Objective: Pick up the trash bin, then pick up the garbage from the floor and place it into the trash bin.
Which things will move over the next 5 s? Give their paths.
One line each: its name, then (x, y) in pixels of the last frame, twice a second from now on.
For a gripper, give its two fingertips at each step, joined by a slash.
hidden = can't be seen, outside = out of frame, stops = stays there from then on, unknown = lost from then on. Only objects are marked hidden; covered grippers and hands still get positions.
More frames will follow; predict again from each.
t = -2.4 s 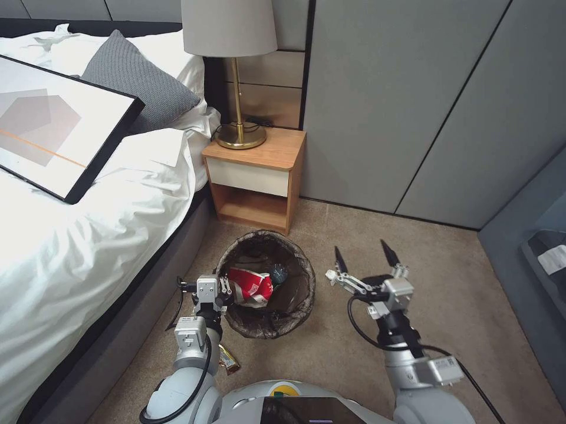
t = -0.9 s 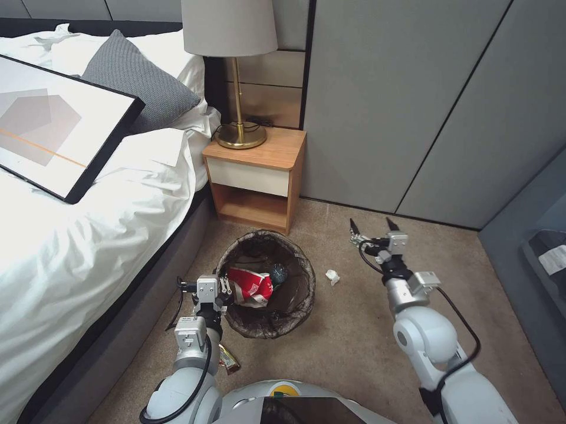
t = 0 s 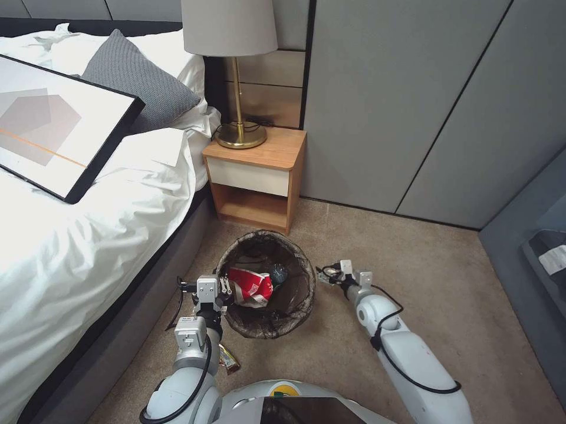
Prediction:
crumpled white tissue: (333, 276) (333, 276) (332, 276) (332, 276) (333, 274) (335, 269) (321, 208) (283, 239) (273, 262) (271, 283) (275, 299)
robot's right gripper: (340, 265)/(316, 266) (335, 272)/(313, 275) (341, 271)/(318, 274) (338, 274)/(326, 275) (332, 277)/(332, 277) (336, 273)/(336, 273) (324, 213)/(324, 213) (285, 234)/(285, 234) (272, 267)/(271, 268) (276, 263)/(262, 281) (287, 253)/(263, 285)

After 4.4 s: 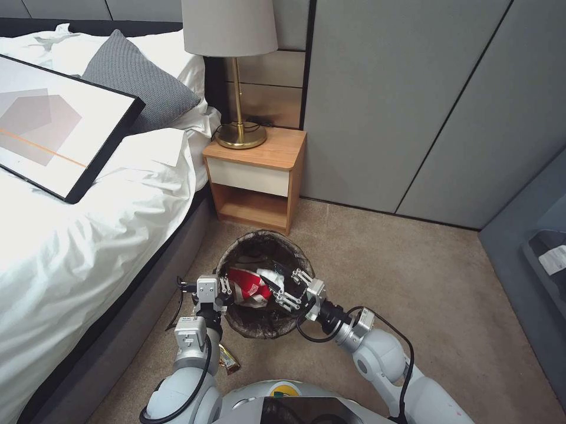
crumpled white tissue: (271, 279) (275, 299) stops
brown paper bag: hidden hidden hidden hidden hidden hidden hidden (336, 301) (350, 307) stops
gold foil snack wrapper: (223, 354) (223, 354) (223, 354) (223, 354) (224, 353) (237, 346) (261, 340) (288, 338) (301, 341) stops
robot's right gripper: (274, 264)/(263, 279) (285, 256)/(262, 287) (367, 225)/(327, 234) (417, 242)/(369, 243) (417, 241)/(369, 242) (423, 230)/(375, 230) (422, 227)/(375, 228) (422, 224)/(375, 225) (421, 224)/(374, 225) (367, 243)/(337, 260) (364, 286)/(350, 311)

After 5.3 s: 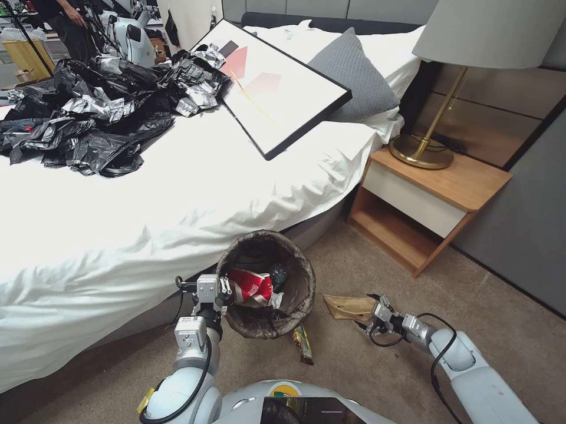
brown paper bag: (351, 307) (351, 307) (350, 306) (351, 298) (349, 269) (316, 237) (274, 255) (261, 285) (261, 297) stops
robot's right gripper: (367, 297)/(355, 322) (361, 299)/(350, 323) (360, 304)/(354, 314) (357, 307)/(357, 307) (354, 290)/(354, 290) (332, 229)/(332, 229) (271, 285)/(271, 286) (272, 284)/(270, 289) (280, 274)/(267, 300) (311, 226)/(282, 254) (377, 236)/(335, 245)

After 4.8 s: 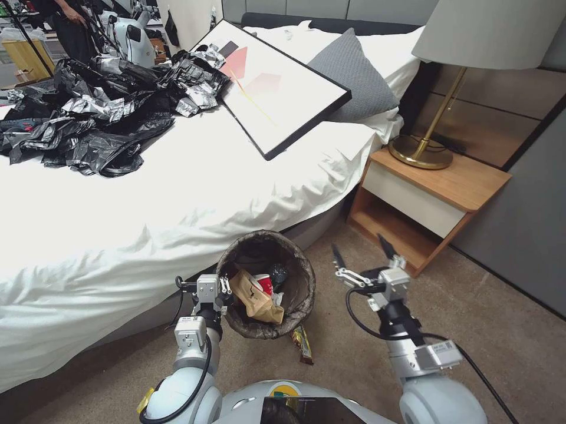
crumpled white tissue: (276, 299) (277, 299) (280, 301) (285, 307) (287, 311) (285, 313) (275, 300) stops
gold foil snack wrapper: (302, 341) (302, 342) (308, 342) (329, 347) (349, 354) (356, 358) (353, 338) stops
robot's right gripper: (364, 230)/(324, 243) (393, 246)/(348, 249) (394, 249)/(350, 251) (394, 245)/(350, 248) (397, 241)/(353, 243) (395, 241)/(351, 245) (394, 241)/(351, 245) (395, 237)/(351, 241) (378, 259)/(343, 260) (373, 310)/(342, 312) (367, 327)/(338, 328)

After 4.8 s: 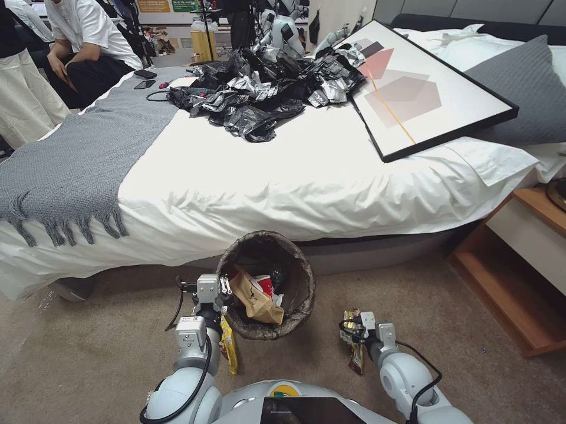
gold foil snack wrapper: (353, 340) (354, 337) (355, 333) (352, 319) (332, 259) (298, 248) (265, 282) (266, 275) (266, 268) (270, 267) (269, 272)
robot's right gripper: (370, 323)/(341, 324) (362, 327)/(340, 328) (354, 333)/(348, 334) (354, 331)/(354, 331) (338, 259)/(338, 259) (283, 271)/(283, 271) (263, 299)/(263, 300) (257, 287)/(257, 288) (258, 276)/(258, 276) (265, 267)/(256, 280) (276, 260)/(255, 289)

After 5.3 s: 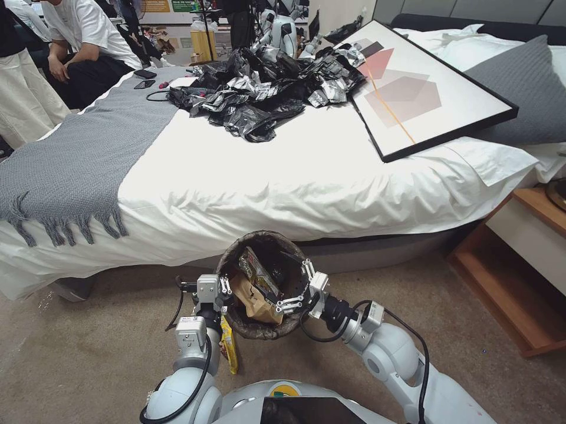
robot's right gripper: (281, 255)/(258, 287) (318, 225)/(283, 248) (381, 251)/(338, 255) (384, 246)/(340, 250) (388, 239)/(345, 244) (389, 239)/(345, 243) (386, 239)/(343, 244) (382, 241)/(340, 247) (373, 255)/(334, 258) (376, 252)/(336, 255) (378, 247)/(337, 252)

